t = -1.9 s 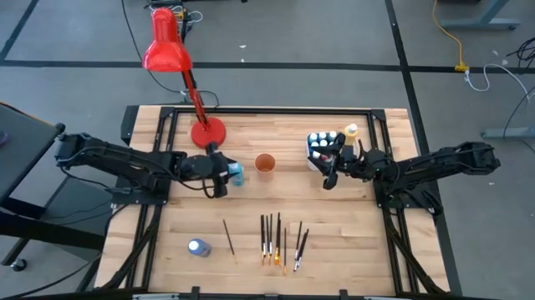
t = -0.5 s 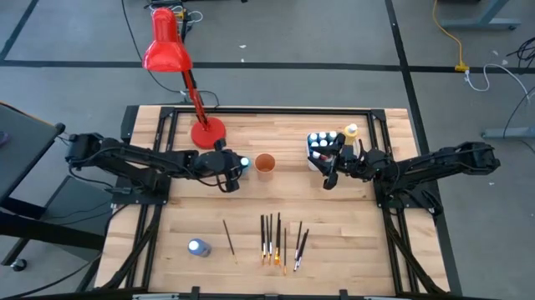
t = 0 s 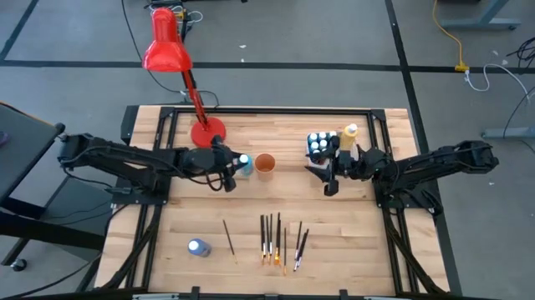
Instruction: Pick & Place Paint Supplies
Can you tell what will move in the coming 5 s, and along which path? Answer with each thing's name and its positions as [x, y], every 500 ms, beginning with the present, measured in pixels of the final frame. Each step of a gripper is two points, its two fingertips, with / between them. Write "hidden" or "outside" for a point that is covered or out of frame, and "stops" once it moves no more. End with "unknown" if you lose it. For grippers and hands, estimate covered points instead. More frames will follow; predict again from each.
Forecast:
turquoise paint bottle: [246, 165] [245, 166] [245, 166] [245, 166] [246, 167] [252, 168] [281, 168] [329, 150] [342, 147] [346, 146] [349, 146]
robot's right gripper: [305, 167]/[305, 156] [269, 175]/[271, 156] [241, 174]/[244, 156] [239, 171]/[240, 157] [239, 172]/[241, 160] [242, 175]/[244, 163] [275, 167]/[280, 155] [324, 146]/[335, 140] [338, 143]/[348, 138] [341, 139]/[352, 136] [345, 137]/[356, 135]

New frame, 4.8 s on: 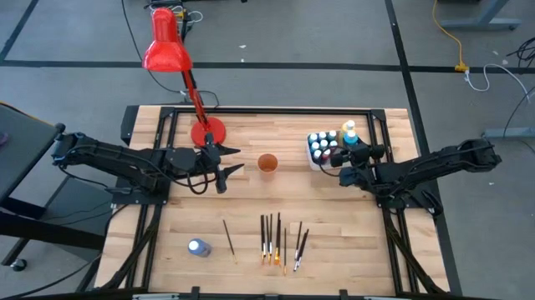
periwinkle paint bottle: [199, 247] [199, 247] [199, 247] [199, 247] [199, 247] [200, 247] [201, 247] [222, 238] [240, 213] [247, 199] [252, 196]
robot's left gripper: [241, 151]/[244, 164] [241, 151]/[244, 164] [241, 151]/[244, 164] [240, 195]/[232, 207] [206, 237]/[191, 242] [197, 249]/[184, 253] [201, 248]/[193, 252] [218, 236]/[212, 242] [235, 210]/[230, 219] [245, 195]/[242, 203] [249, 189]/[246, 198]
robot's right gripper: [344, 138]/[355, 135] [345, 136]/[359, 134] [335, 128]/[350, 123] [311, 158]/[314, 143] [312, 159]/[314, 144] [314, 157]/[315, 143] [314, 157]/[315, 143] [309, 171]/[307, 155] [270, 209]/[265, 190] [249, 208]/[247, 190] [249, 206]/[247, 188]

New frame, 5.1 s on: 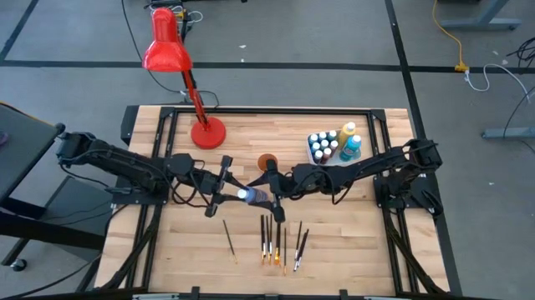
periwinkle paint bottle: [252, 196] [252, 196] [257, 197] [288, 179] [327, 147] [339, 146] [341, 147] [339, 145] [339, 145] [336, 145] [338, 152]
robot's right gripper: [249, 206]/[247, 188] [248, 203]/[247, 190] [252, 203]/[252, 190] [285, 184]/[287, 172] [326, 146]/[336, 139] [332, 144]/[343, 140] [338, 144]/[349, 141] [335, 142]/[345, 138] [333, 142]/[344, 139] [330, 144]/[342, 141] [329, 140]/[343, 136]

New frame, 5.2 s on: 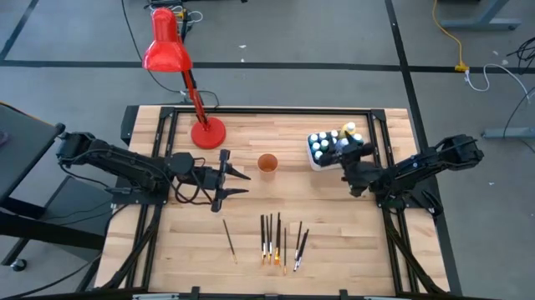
thin gold-tipped paintbrush: [230, 242] [230, 242] [230, 242] [230, 242] [232, 241] [236, 240] [246, 224] [251, 202] [252, 198] [253, 193] [254, 193]
robot's left gripper: [251, 179]/[249, 190] [251, 183]/[248, 194] [232, 220]/[225, 229] [229, 235]/[221, 242] [230, 238]/[226, 241] [236, 235]/[234, 236] [244, 222]/[244, 222] [250, 200]/[249, 201] [252, 191]/[252, 192] [254, 189]/[254, 190] [258, 188]/[258, 190]
robot's right gripper: [330, 135]/[345, 131] [307, 156]/[313, 144] [304, 193]/[301, 178] [305, 191]/[301, 177] [304, 191]/[301, 177] [304, 191]/[301, 177] [301, 177]/[301, 165] [296, 190]/[296, 176] [275, 199]/[276, 187] stops

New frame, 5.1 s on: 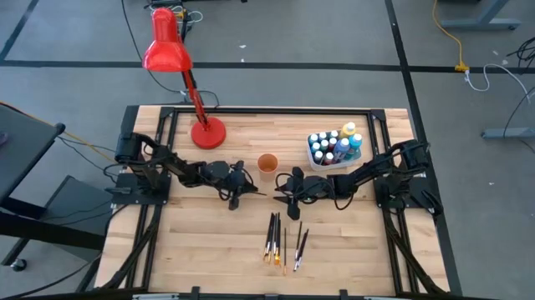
thin gold-tipped paintbrush: [254, 193] [255, 191] [262, 193] [266, 193] [267, 193] [269, 195] [271, 194] [272, 194] [277, 195] [282, 196] [283, 189]
robot's left gripper: [258, 189]/[258, 190] [266, 192]/[266, 196] [269, 192]/[268, 199] [266, 191]/[265, 196] [266, 195]/[266, 195] [268, 196]/[268, 196] [271, 193]/[271, 194] stops
robot's right gripper: [274, 198]/[275, 190] [273, 198]/[274, 190] [273, 198]/[274, 190] [273, 197]/[274, 190] [274, 198]/[275, 190] [278, 199]/[279, 192] [275, 197]/[276, 189] [275, 195]/[276, 191] [274, 195]/[274, 194] [280, 196]/[280, 196] [301, 194]/[301, 194]

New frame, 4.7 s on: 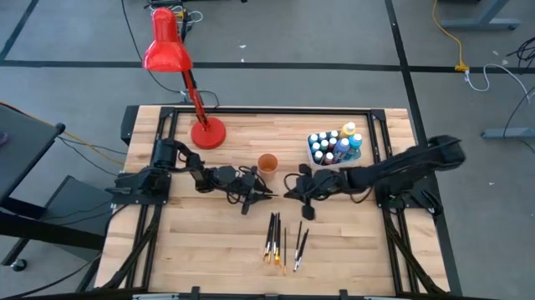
thin gold-tipped paintbrush: [284, 196] [282, 185] [280, 173] [277, 167] [273, 168] stops
robot's left gripper: [272, 192]/[271, 197] [272, 191]/[271, 197] [273, 191]/[272, 197] [273, 193]/[272, 198] [272, 193]/[272, 198] [272, 197]/[271, 202] [271, 208]/[269, 213] stops
robot's right gripper: [284, 197]/[284, 197] [306, 178]/[306, 178] [305, 158]/[305, 158] [288, 161]/[288, 161] [283, 160]/[282, 156] [278, 180]/[279, 172] [295, 219]/[293, 210] [302, 253]/[296, 246] [300, 238]/[295, 233] stops

